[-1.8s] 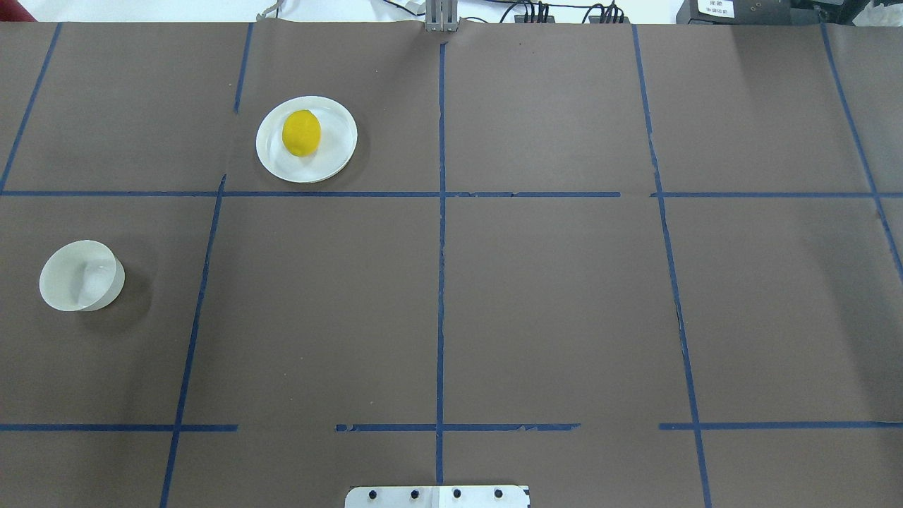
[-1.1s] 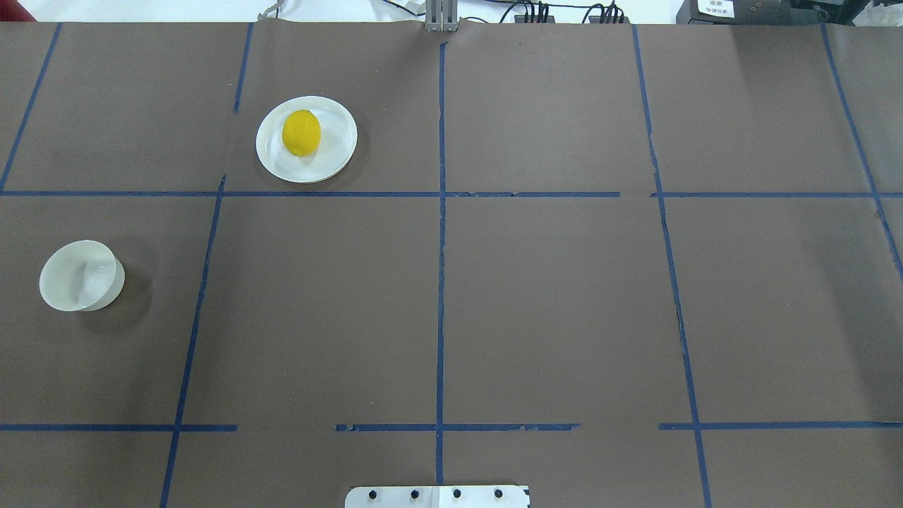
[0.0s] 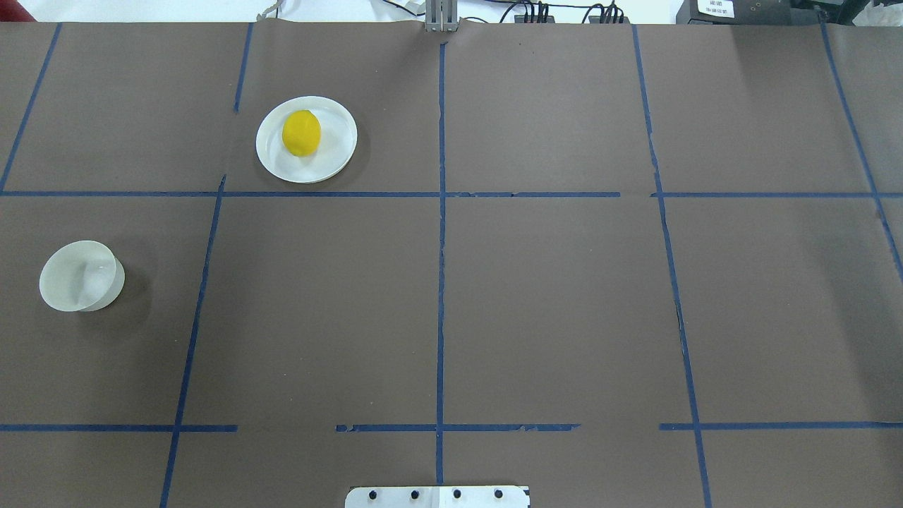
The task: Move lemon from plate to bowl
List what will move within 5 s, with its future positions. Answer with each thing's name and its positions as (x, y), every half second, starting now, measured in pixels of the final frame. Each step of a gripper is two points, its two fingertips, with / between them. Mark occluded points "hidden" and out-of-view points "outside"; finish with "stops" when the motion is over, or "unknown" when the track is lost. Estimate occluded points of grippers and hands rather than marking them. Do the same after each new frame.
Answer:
yellow lemon: (301, 133) (301, 133) (301, 133) (301, 133) (301, 133) (301, 133) (301, 133) (267, 138) (200, 148) (120, 191) (74, 243)
black robot gripper: outside outside (239, 119)/(191, 110) (275, 119)/(227, 110) (311, 119)/(263, 110) (327, 131)/(279, 123) (324, 138)/(282, 129) (288, 143)/(249, 134) (222, 152)/(181, 143) (143, 196)/(99, 187) (98, 248)/(52, 238)

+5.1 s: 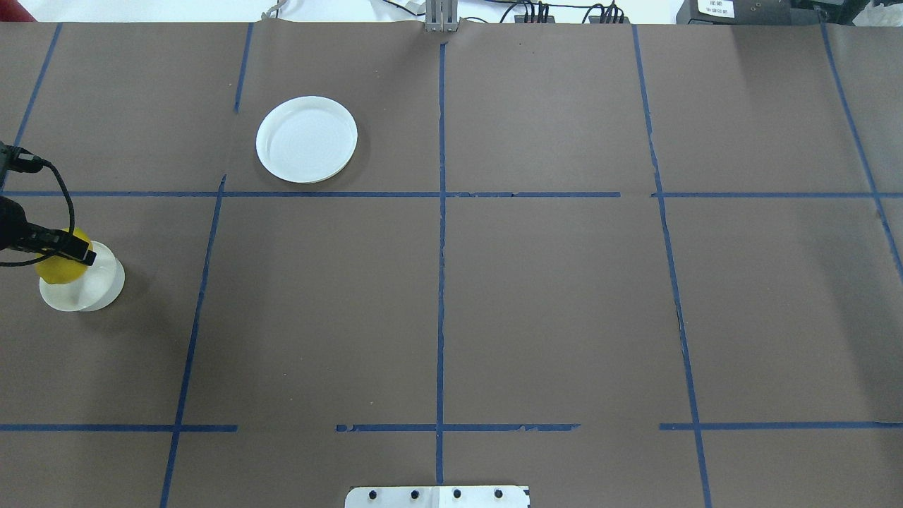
yellow lemon: (63, 257) (72, 262) (78, 268) stops
black robot gripper: (89, 262)/(41, 253) (96, 267)/(49, 257) (98, 269)/(48, 260) (81, 271)/(37, 262) (22, 270)/(2, 262) outside outside outside outside outside outside

